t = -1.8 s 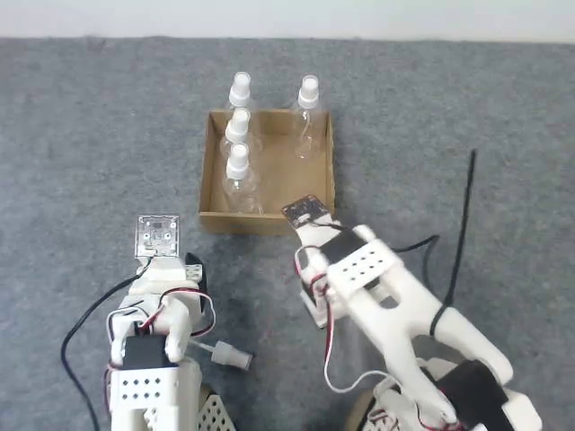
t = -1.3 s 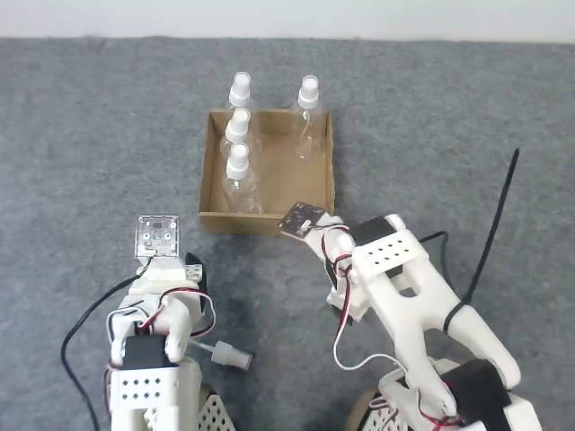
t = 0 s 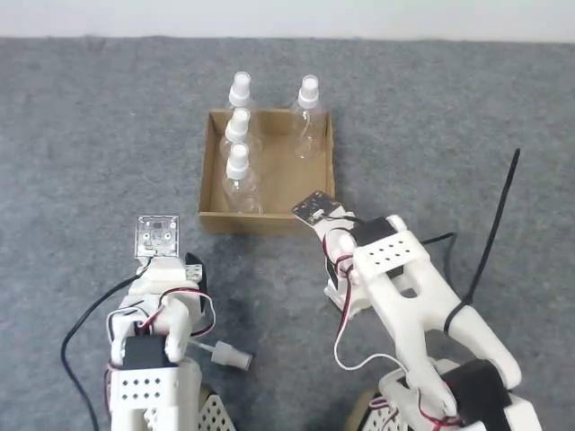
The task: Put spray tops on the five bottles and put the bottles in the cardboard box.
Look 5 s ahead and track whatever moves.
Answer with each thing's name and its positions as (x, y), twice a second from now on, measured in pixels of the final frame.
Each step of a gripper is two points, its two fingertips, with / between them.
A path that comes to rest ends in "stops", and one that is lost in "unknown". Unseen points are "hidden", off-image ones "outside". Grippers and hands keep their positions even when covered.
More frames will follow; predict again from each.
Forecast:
clear plastic bottle: (375, 314) (375, 315) (375, 309) (358, 262) (340, 238) (344, 240) (356, 234) (367, 227) (365, 228) (382, 220) (394, 214)
left gripper: (180, 253)/(188, 252) (180, 253)/(188, 252) (180, 253)/(188, 252) (180, 253)/(188, 252) (180, 253)/(188, 252) (180, 253)/(188, 252) (180, 253)/(188, 252) (178, 253)/(187, 252) (142, 222)/(156, 223) (128, 211)/(142, 213) (156, 238)/(173, 251)
right gripper: (346, 318)/(383, 291) (344, 316)/(381, 289) (341, 307)/(379, 280) (326, 267)/(367, 238) (311, 239)/(354, 214) (314, 241)/(357, 218) (328, 237)/(371, 214) (340, 227)/(383, 207) (338, 227)/(381, 208) (353, 216)/(398, 203) (365, 208)/(412, 198)

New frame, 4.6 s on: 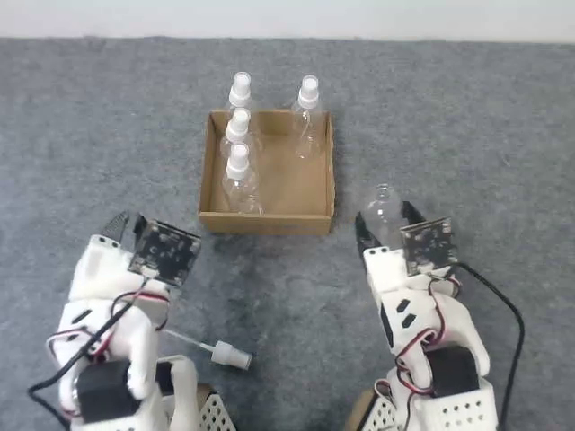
clear plastic bottle: (387, 217) (395, 214) (411, 209) (422, 207) (422, 207) (422, 207) (422, 207) (422, 207) (414, 207) (389, 210) (372, 215)
white spray top with tube: (220, 351) (220, 351) (220, 351) (220, 351) (220, 350) (222, 342) (226, 314) (235, 286) hidden hidden hidden
left gripper: (128, 211)/(141, 214) (164, 244)/(181, 260) (203, 289)/(216, 311) (225, 327)/(225, 356) (227, 334)/(227, 361) (233, 337)/(229, 361) (237, 309)/(236, 332) (242, 280)/(246, 304) (237, 278)/(244, 302) (229, 251)/(249, 269) (226, 208)/(250, 224)
right gripper: (358, 212)/(404, 201) (367, 207)/(414, 198) (383, 199)/(431, 194) (394, 195)/(443, 193) (394, 195)/(443, 193) (394, 195)/(443, 193) (394, 195)/(443, 193) (394, 195)/(443, 193) (386, 196)/(435, 193) (358, 201)/(405, 193) (341, 208)/(386, 195)

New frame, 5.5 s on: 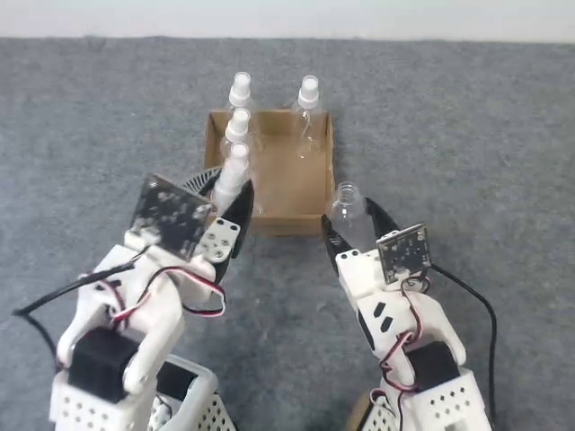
clear plastic bottle: (354, 219) (339, 226) (324, 232) (310, 238) (300, 241) (292, 244) stops
white spray top with tube: (226, 190) (214, 183) (201, 179) (197, 173) (203, 173) (218, 178) (220, 178) (213, 176) (206, 173) (226, 181) (217, 177)
left gripper: (223, 166)/(251, 179) (199, 164)/(237, 167) (177, 164)/(221, 163) (168, 157)/(216, 154) (173, 159)/(221, 153) (191, 163)/(235, 158) (193, 163)/(237, 158) (185, 161)/(230, 155) (178, 161)/(225, 154) (202, 166)/(247, 163) (190, 163)/(235, 157)
right gripper: (323, 215)/(367, 198) (309, 221)/(351, 201) (293, 230)/(334, 207) (279, 237)/(317, 211) (269, 240)/(306, 212) (263, 244)/(298, 212) stops

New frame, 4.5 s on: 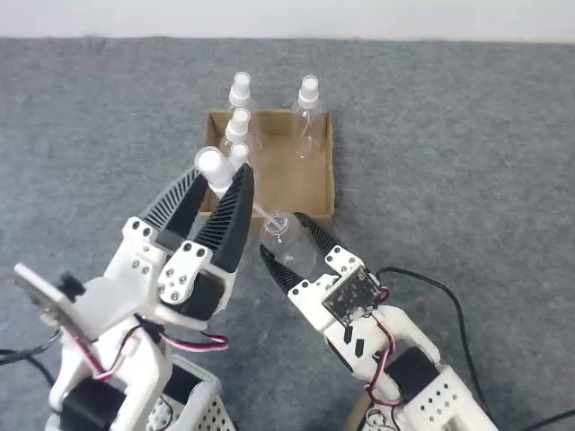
clear plastic bottle: (289, 244) (289, 244) (289, 244) (289, 244) (291, 244) (295, 242) (295, 242) (295, 242) (295, 242) (296, 237) (302, 230)
white spray top with tube: (226, 181) (217, 177) (231, 183) (246, 189) (259, 200) (272, 215) (280, 218) (280, 220) (280, 220) (288, 216) (305, 230)
left gripper: (202, 166)/(247, 163) (190, 163)/(235, 157) (208, 166)/(249, 164) (225, 170)/(263, 171) (241, 179)/(276, 184) (255, 192)/(288, 202) (228, 188)/(269, 198) (194, 176)/(235, 179) (217, 182)/(256, 187) (237, 187)/(273, 192) (260, 198)/(294, 210)
right gripper: (261, 244)/(295, 212) (261, 244)/(295, 212) (261, 245)/(295, 212) (261, 245)/(295, 213) (262, 244)/(296, 212) (264, 242)/(299, 210) (264, 242)/(299, 210) (264, 242)/(299, 210) (264, 242)/(299, 210) (269, 239)/(304, 207) (273, 237)/(309, 207)

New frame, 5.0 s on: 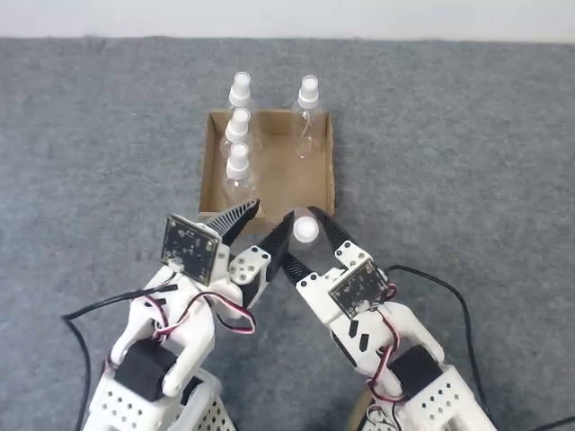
clear plastic bottle: (302, 230) (302, 227) (302, 224) (302, 222) (313, 219) (325, 217) (325, 195) (313, 166) (309, 160) (308, 164) (307, 168)
white spray top with tube: (305, 230) (307, 230) (310, 230) (313, 230) (324, 226) (335, 222) (334, 194) (317, 153) (308, 139) (304, 141) (302, 144)
left gripper: (260, 198)/(294, 210) (217, 195)/(247, 202) (174, 191)/(200, 193) (131, 188)/(154, 185) (118, 205)/(136, 203) (106, 223)/(119, 222) (101, 230)/(112, 229) stops
right gripper: (273, 237)/(309, 207) (276, 234)/(312, 205) (279, 232)/(315, 203) (281, 229)/(318, 201) (291, 226)/(330, 200) (301, 224)/(342, 198) (300, 200)/(342, 173) (290, 169)/(331, 146) (288, 162)/(327, 144) (285, 165)/(325, 149) (284, 169)/(323, 153)

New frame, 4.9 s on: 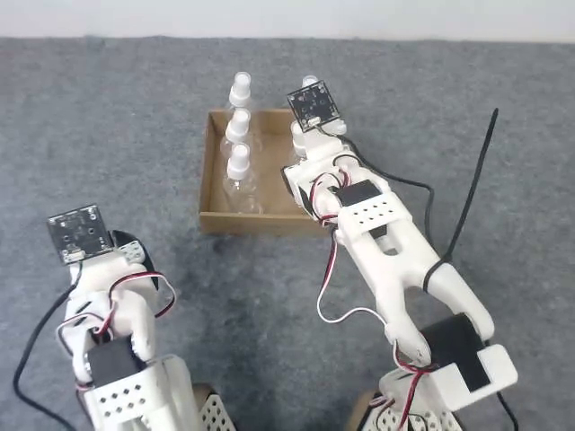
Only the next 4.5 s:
clear plastic bottle: (306, 167) (311, 170) hidden hidden hidden hidden (314, 177) stops
white spray top with tube: (301, 144) (307, 146) hidden hidden hidden hidden (312, 151) stops
left gripper: (102, 231)/(113, 230) (102, 231)/(113, 230) (102, 231)/(113, 230) (102, 231)/(113, 230) (112, 229)/(122, 228) (125, 226)/(133, 226) (136, 224)/(142, 224) (138, 224)/(144, 224) (140, 227)/(146, 226) (140, 229)/(147, 228)
right gripper: (283, 168)/(323, 152) (288, 171)/(327, 156) (287, 186)/(330, 165) (290, 187)/(333, 167) (297, 185)/(334, 169) (305, 183)/(335, 170) (317, 184)/(341, 174) (347, 199)/(369, 189) (378, 205)/(394, 202) (394, 214)/(408, 213)

